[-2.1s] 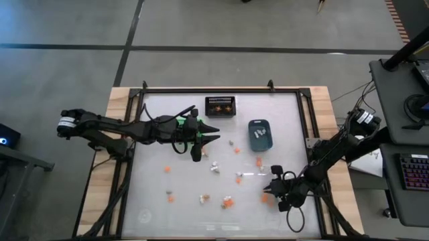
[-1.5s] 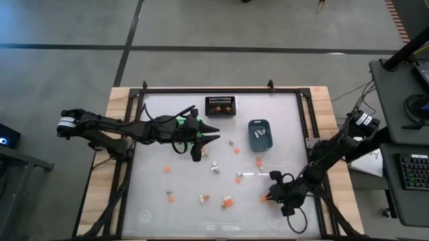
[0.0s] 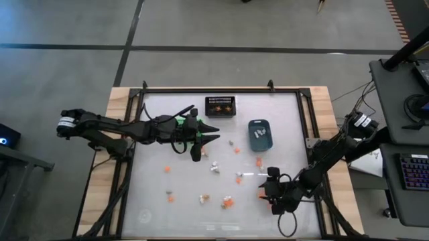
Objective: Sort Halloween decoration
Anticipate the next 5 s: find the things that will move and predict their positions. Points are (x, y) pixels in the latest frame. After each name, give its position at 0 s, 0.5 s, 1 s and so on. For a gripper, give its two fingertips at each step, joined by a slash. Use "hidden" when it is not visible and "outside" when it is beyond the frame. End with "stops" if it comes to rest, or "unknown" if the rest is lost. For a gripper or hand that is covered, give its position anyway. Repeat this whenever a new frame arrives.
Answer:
orange Halloween decoration: (261, 193) hidden hidden hidden (258, 190) (252, 188) stops
robot's right gripper: (260, 197)/(259, 188) (261, 200)/(261, 190) (261, 198)/(261, 192) (261, 195)/(261, 193) (259, 192)/(259, 190) (257, 189)/(257, 189) (253, 189)/(253, 189) (251, 192)/(252, 186) stops

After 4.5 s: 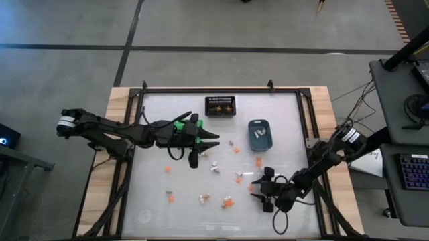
robot's right gripper: (251, 194)/(252, 184) (250, 192)/(251, 183) (251, 191)/(251, 184) (251, 191)/(251, 185) (251, 190)/(251, 185) (251, 190)/(251, 186) (251, 189)/(251, 187) (251, 188)/(251, 187) (250, 191)/(250, 189) (253, 189)/(251, 180) (248, 186)/(247, 177)

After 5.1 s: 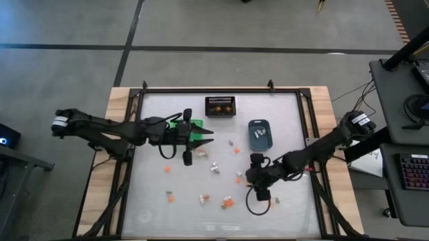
orange Halloween decoration: (249, 185) hidden hidden hidden hidden hidden hidden hidden hidden hidden (220, 145)
robot's left gripper: (213, 133)/(213, 138) (205, 134)/(205, 140) (187, 131)/(187, 137) (181, 130)/(181, 135) (182, 130)/(182, 135) (182, 130)/(182, 135) (182, 130)/(182, 135) (184, 131)/(184, 136) stops
robot's right gripper: (247, 186)/(246, 176) (245, 188)/(245, 178) (246, 188)/(250, 180) (245, 187)/(252, 181) (245, 187)/(252, 181) (248, 188)/(255, 183) (248, 186)/(252, 182) (249, 186)/(252, 182) (246, 181)/(249, 177) (236, 163)/(238, 160) (219, 117)/(219, 117)

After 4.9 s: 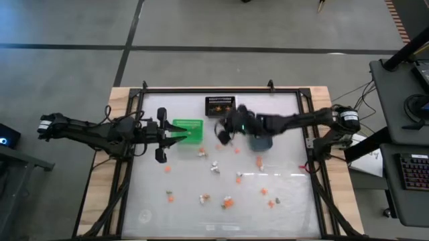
robot's right gripper: (219, 120)/(219, 120) (217, 125)/(217, 125) (220, 137)/(220, 137) (223, 141)/(223, 139) (220, 145)/(221, 135) (217, 145)/(220, 136) (218, 146)/(221, 139) (219, 145)/(220, 142) (218, 143)/(219, 141) (218, 145)/(218, 142) (221, 146)/(220, 138)

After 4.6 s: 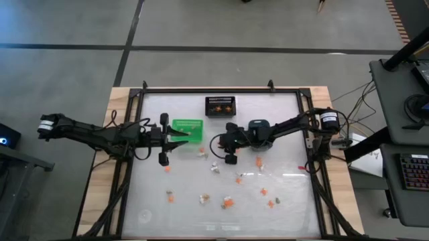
robot's left gripper: (188, 135)/(188, 141) (184, 124)/(185, 129) (178, 119)/(180, 124) stops
robot's right gripper: (218, 146)/(219, 143) (221, 144)/(219, 136) (219, 144)/(218, 136) (219, 146)/(218, 139) (219, 145)/(218, 140) (217, 143)/(216, 139) (216, 140)/(216, 138) (212, 131)/(212, 129) (214, 126)/(214, 126) (212, 126)/(212, 126) (215, 131)/(215, 131)

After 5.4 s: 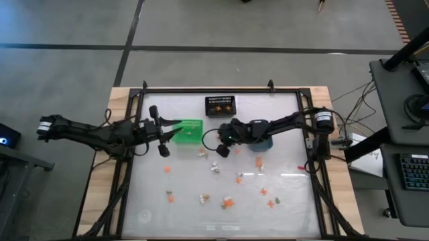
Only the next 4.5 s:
robot's left gripper: (182, 122)/(183, 127) (202, 136)/(202, 140) (216, 141)/(216, 144) (218, 135)/(219, 141) (220, 136)/(221, 144) (219, 133)/(220, 141) (218, 133)/(218, 140) (218, 134)/(218, 140) (219, 134)/(219, 136) (218, 134)/(218, 136)
robot's right gripper: (219, 137)/(219, 137) (228, 136)/(228, 136) (237, 129)/(237, 129) (241, 139)/(241, 139) (247, 139)/(247, 139) stops

